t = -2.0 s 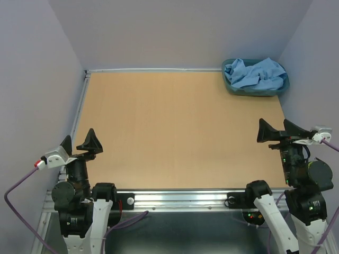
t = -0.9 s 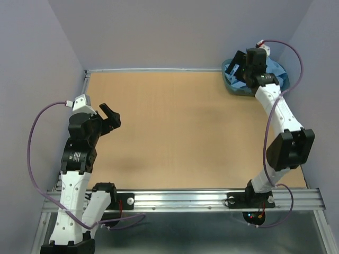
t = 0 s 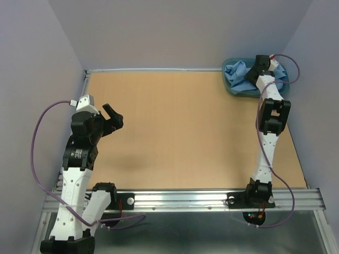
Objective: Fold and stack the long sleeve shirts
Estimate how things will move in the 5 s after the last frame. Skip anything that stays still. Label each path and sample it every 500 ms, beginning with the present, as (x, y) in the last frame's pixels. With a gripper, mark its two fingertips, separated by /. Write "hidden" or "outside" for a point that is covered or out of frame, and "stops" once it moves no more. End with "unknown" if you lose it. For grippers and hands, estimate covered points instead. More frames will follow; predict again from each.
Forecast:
light blue long sleeve shirt: (255, 76) (252, 71) (239, 41) (177, 97) (167, 118) (162, 129) (162, 129) (161, 128) (156, 115) (132, 58) (147, 100)
robot's left gripper: (105, 123)/(121, 116) (105, 124)/(121, 117) (103, 121)/(119, 114) (105, 121)/(121, 114) (117, 124)/(131, 118) (143, 127)/(158, 126) (144, 111)/(159, 115) (151, 115)/(154, 115) (124, 78)/(124, 78) (72, 24)/(72, 24) (194, 115)/(197, 117)
robot's right gripper: (251, 79)/(259, 85) (262, 62)/(262, 62) outside (187, 68)/(201, 62) (205, 112)/(220, 113) (195, 137)/(208, 139) (189, 132)/(201, 135) (186, 134)/(197, 137) (181, 107)/(181, 107) (188, 36)/(188, 36) (208, 106)/(226, 107)

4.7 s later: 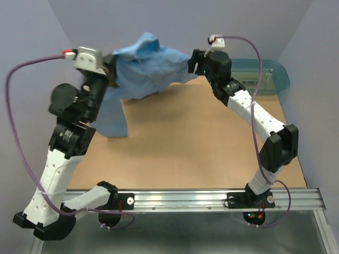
light blue long sleeve shirt: (139, 79) (152, 113) (159, 134) (159, 134) (159, 134) (159, 134) (159, 135) stops
robot's left gripper: (121, 53)/(121, 53) (210, 140)/(218, 152) (167, 107)/(184, 112) (117, 113)/(129, 105) (118, 111)/(127, 104) (124, 108)/(124, 108) (104, 106)/(104, 106) (103, 135)/(103, 135) (91, 126)/(101, 115) (112, 135)/(121, 126) (113, 138)/(122, 129)
robot's right gripper: (190, 61)/(204, 61) (224, 96)/(243, 100) (215, 108)/(233, 110) (200, 134)/(215, 136) (198, 134)/(213, 136) (194, 139)/(206, 141) (209, 127)/(209, 127) (227, 136)/(234, 139) (193, 110)/(208, 108) (161, 130)/(169, 122) (147, 141)/(152, 133)

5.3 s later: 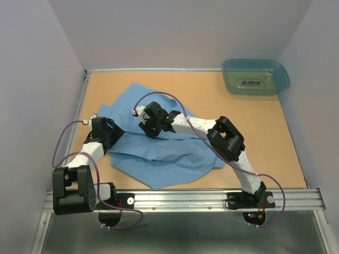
light blue long sleeve shirt: (159, 138) (159, 138) (167, 128) (168, 127) (168, 127) (173, 119) (174, 116) (174, 116) (174, 115) (174, 112) (171, 123)
robot's left gripper: (115, 140)/(123, 131) (117, 142)/(124, 133) (117, 142)/(124, 133) (114, 119)/(124, 110) (128, 121)/(139, 115) (131, 111)/(141, 105) (120, 97)/(132, 90) (108, 123)/(121, 115) (106, 127)/(120, 118) (107, 127)/(120, 119) (110, 127)/(123, 119)
robot's right gripper: (147, 136)/(149, 134) (153, 109)/(153, 109) (200, 55)/(202, 54) (192, 82)/(208, 78) (202, 132)/(215, 134) (217, 121)/(228, 125) (181, 114)/(194, 109) (156, 162)/(161, 151) (157, 166)/(159, 160) (152, 148)/(152, 148) (160, 148)/(160, 147)

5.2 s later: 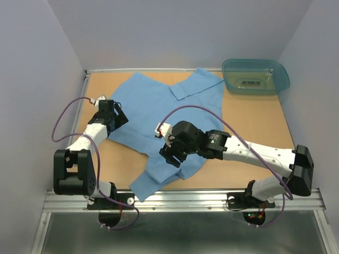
light blue long sleeve shirt: (170, 128) (170, 128) (171, 127) (174, 123) (173, 122) (172, 122) (171, 125) (172, 126) (174, 124) stops
robot's left gripper: (111, 128)/(124, 120) (114, 131)/(126, 123) (119, 131)/(131, 123) (122, 142)/(133, 133) (118, 107)/(131, 102) (121, 113)/(131, 109) (121, 129)/(129, 123) (120, 120)/(129, 113) (109, 123)/(122, 112) (108, 150)/(120, 138) (113, 160)/(122, 148)
robot's right gripper: (166, 160)/(172, 149) (191, 139)/(202, 134) (208, 137)/(220, 137) (217, 117)/(228, 120) (210, 106)/(222, 109) (197, 115)/(209, 117) (199, 121)/(211, 123) (201, 115)/(213, 116) (209, 105)/(225, 109) (218, 130)/(233, 137) (215, 133)/(230, 142)

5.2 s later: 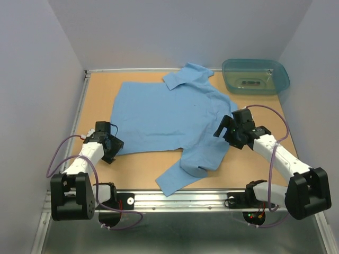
light blue long sleeve shirt: (174, 124) (174, 124) (174, 124) (174, 124) (174, 124) (174, 123) (173, 120) (172, 119) stops
robot's left gripper: (114, 159)/(121, 148) (118, 154)/(120, 152) (118, 151)/(118, 151) (117, 150)/(117, 150) (116, 148)/(116, 148) (114, 145)/(114, 145) (109, 134)/(109, 134) (111, 129)/(112, 129) (114, 123)/(114, 123) (114, 122)/(114, 122) (111, 120)/(113, 119)
robot's right gripper: (216, 135)/(230, 143) (217, 142)/(230, 150) (218, 151)/(229, 159) (215, 152)/(225, 160) (211, 153)/(220, 160) (219, 160)/(219, 160) (221, 140)/(221, 140) (221, 133)/(221, 133) (221, 128)/(221, 128) (219, 123)/(219, 123) (220, 120)/(220, 120)

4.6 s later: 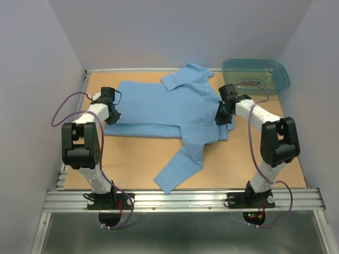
robot's left gripper: (113, 122)/(114, 121) (111, 119)/(113, 118) (107, 119)/(116, 112) (113, 124)/(123, 115) (119, 124)/(124, 119) (121, 124)/(123, 123) (122, 121)/(122, 120) stops
robot's right gripper: (219, 124)/(219, 124) (220, 118)/(220, 118) (215, 114)/(225, 117) (219, 109)/(235, 112) (219, 119)/(236, 122) (219, 121)/(236, 124) (219, 123)/(235, 126) (219, 124)/(228, 127) (218, 120)/(222, 121) (219, 120)/(220, 121) (219, 115)/(219, 115)

